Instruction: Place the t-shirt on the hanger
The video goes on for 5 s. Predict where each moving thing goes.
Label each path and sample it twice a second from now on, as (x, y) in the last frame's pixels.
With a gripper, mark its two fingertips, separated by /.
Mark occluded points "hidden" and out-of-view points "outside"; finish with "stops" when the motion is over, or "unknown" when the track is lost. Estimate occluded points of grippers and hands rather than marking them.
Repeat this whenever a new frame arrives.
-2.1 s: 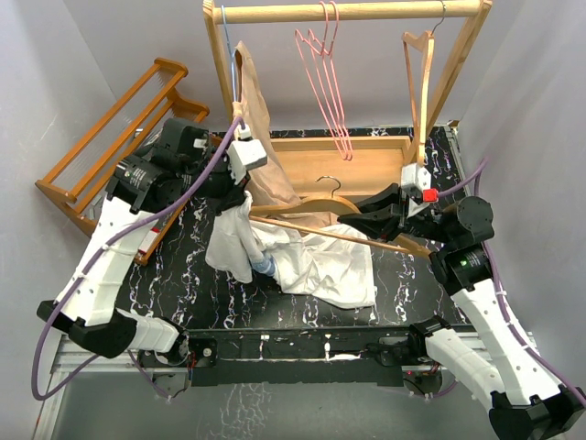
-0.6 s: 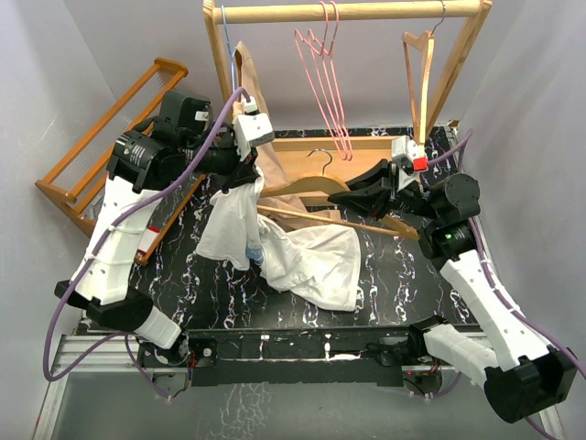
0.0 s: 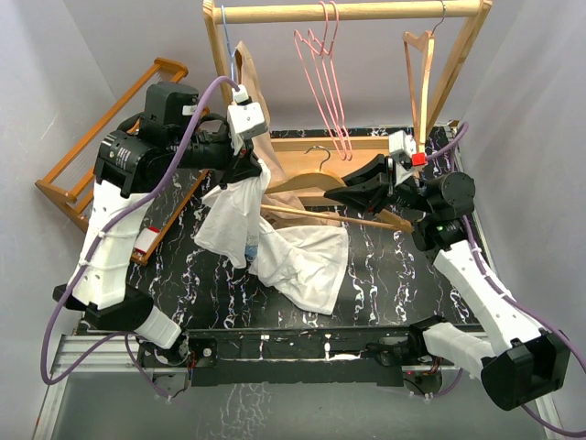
white t-shirt with blue print: (273, 243) (271, 252) (269, 257) (268, 260) (268, 260) (264, 259) (262, 259) (261, 258) (262, 254) (262, 251) (258, 250)
wooden hanger: (320, 195) (317, 202) (313, 204) (309, 204) (307, 200) (306, 195) (305, 201) stops
robot's left gripper: (266, 170)/(267, 172) (264, 182)/(265, 184) (211, 182)/(213, 185) (212, 194)/(213, 197) (218, 183)/(219, 186) (226, 201)/(226, 203) (223, 201)/(224, 204) (232, 194)/(233, 196) (250, 181)/(251, 184) (251, 180)/(252, 182) (278, 183)/(279, 185)
robot's right gripper: (324, 190)/(324, 185) (321, 198)/(321, 193) (321, 200)/(321, 195) (317, 201)/(317, 197) (310, 196)/(310, 192) (309, 189)/(309, 185) (311, 194)/(310, 189) (312, 202)/(311, 197) (310, 190)/(311, 186) (310, 191)/(310, 187) (310, 195)/(310, 191)

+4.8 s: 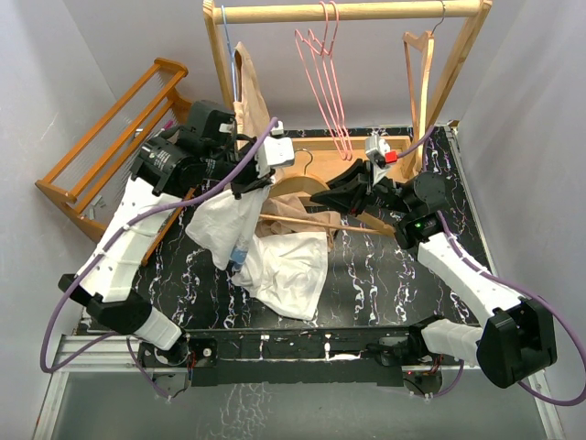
white t-shirt with blue print: (260, 251) (255, 248) (255, 248) (254, 253) (254, 260) (253, 256) (251, 253) (250, 251) (250, 251) (249, 250) (248, 247)
robot's left gripper: (273, 183)/(274, 186) (283, 176)/(283, 178) (288, 175)/(289, 177) (276, 182)/(279, 192) (255, 172)/(271, 209) (223, 159)/(251, 196) (261, 180)/(262, 183) (246, 176)/(267, 214) (236, 164)/(258, 190) (288, 165)/(300, 195) (277, 173)/(287, 211)

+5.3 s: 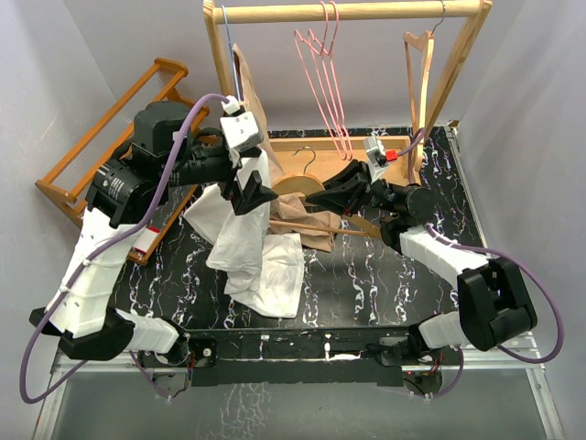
white t-shirt with blue print: (248, 242) (245, 260) (243, 274) stops
wooden hanger: (297, 201) (294, 201) (292, 202) (299, 207) (319, 214) (343, 218) (367, 222) (375, 212) (357, 179) (327, 142) (306, 123)
robot's left gripper: (263, 153)/(279, 194) (275, 200)/(280, 232) (261, 224)/(267, 255) (235, 256)/(243, 283) (242, 255)/(248, 279) (246, 244)/(253, 268) (252, 237)/(261, 260) (250, 217)/(266, 235) (238, 198)/(259, 212) (220, 189)/(242, 198) (213, 188)/(235, 195)
robot's right gripper: (305, 195)/(305, 191) (304, 196)/(303, 192) (304, 194)/(303, 191) (305, 196)/(306, 192) (322, 214)/(325, 211) (353, 220)/(357, 218) (360, 201)/(364, 199) (381, 192)/(386, 190) (353, 165)/(357, 163) (326, 127)/(330, 125) (298, 99)/(303, 97)

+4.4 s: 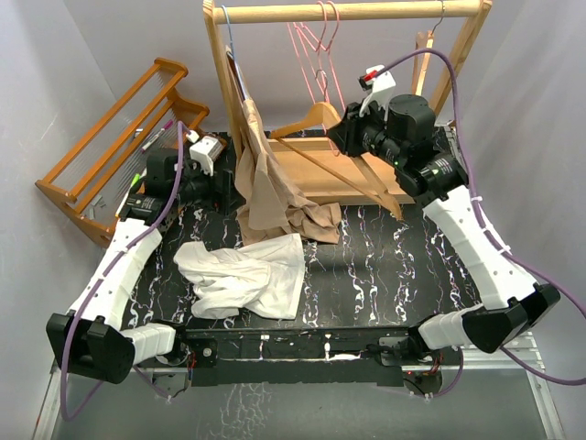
white t-shirt with blue print: (244, 277) (244, 277) (244, 277) (244, 277) (244, 277) (244, 277) (244, 277) (244, 277) (249, 270) (256, 258) (263, 247)
wooden hanger: (331, 147) (310, 127) (295, 104) (284, 86) (286, 86) (290, 88) (292, 88) (294, 88) stops
robot's left gripper: (223, 190)/(245, 200) (215, 186)/(237, 194) (212, 187)/(233, 194) (212, 189)/(233, 195) (214, 192)/(234, 200) (207, 208)/(226, 224) (202, 226)/(220, 243) (194, 243)/(211, 259) (199, 236)/(201, 238) (233, 182)/(233, 185) (261, 165)/(262, 168)
robot's right gripper: (329, 130)/(333, 129) (304, 100)/(308, 99) (296, 79)/(301, 77) (278, 55)/(284, 53) (283, 63)/(287, 61) (291, 97)/(305, 94) (286, 130)/(310, 123) (306, 127)/(333, 118) (316, 144)/(343, 135) (317, 161)/(343, 148) (318, 183)/(338, 167)

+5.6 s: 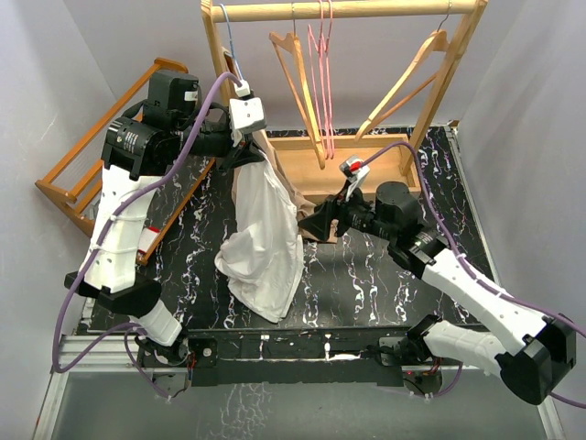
white t-shirt with blue print: (263, 246) (263, 246) (278, 238) (310, 217) (325, 214) (326, 230) (317, 245) (317, 260) (309, 266) stops
beige garment on blue hanger: (269, 181) (269, 181) (267, 181) (260, 179) (259, 178) (256, 170) (247, 154) (256, 170) stops
robot's left gripper: (265, 155)/(266, 158) (265, 159)/(265, 161) (260, 169)/(261, 171) (269, 152)/(271, 154) (289, 120)/(290, 123) (330, 153)/(331, 155) (288, 141)/(309, 158) (252, 165)/(269, 183) (250, 204)/(268, 219) (238, 232)/(259, 241) (236, 252)/(253, 264)
robot's right gripper: (298, 221)/(314, 208) (286, 219)/(292, 214) (324, 196)/(326, 195) (376, 166)/(379, 164) (401, 149)/(404, 148) (324, 195)/(326, 193) (307, 208)/(308, 206) (298, 211)/(299, 210) (268, 239)/(285, 226) (292, 223)/(315, 209) (303, 230)/(327, 217)

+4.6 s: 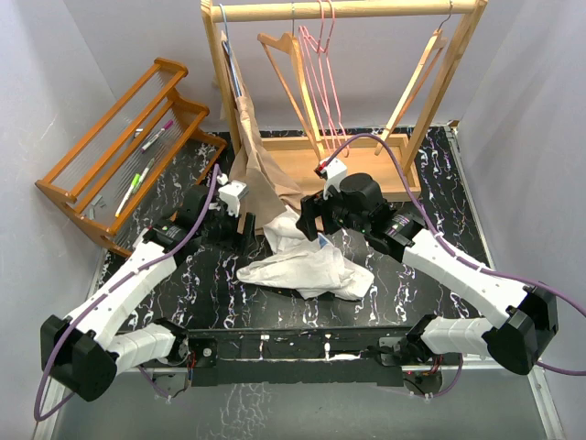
white t-shirt with blue print: (308, 263) (308, 263) (308, 263) (307, 260) (308, 255) (308, 255) (308, 255) (310, 247) (312, 238) (322, 228) (332, 219)
robot's left gripper: (236, 236)/(258, 245) (237, 254)/(252, 266) (244, 260)/(253, 270) (256, 241)/(257, 242) (258, 208)/(259, 210) (256, 211)/(257, 213) (256, 211)/(258, 213) (258, 209)/(259, 211) (255, 202)/(257, 203) (274, 137)/(276, 139) (280, 97)/(282, 99)
robot's right gripper: (297, 224)/(320, 210) (304, 229)/(328, 216) (306, 228)/(330, 215) (308, 226)/(333, 213) (302, 221)/(325, 207) (291, 219)/(311, 205) (293, 230)/(311, 216) (309, 225)/(312, 223) (346, 188)/(349, 187) (387, 166)/(390, 165) (423, 123)/(427, 123)

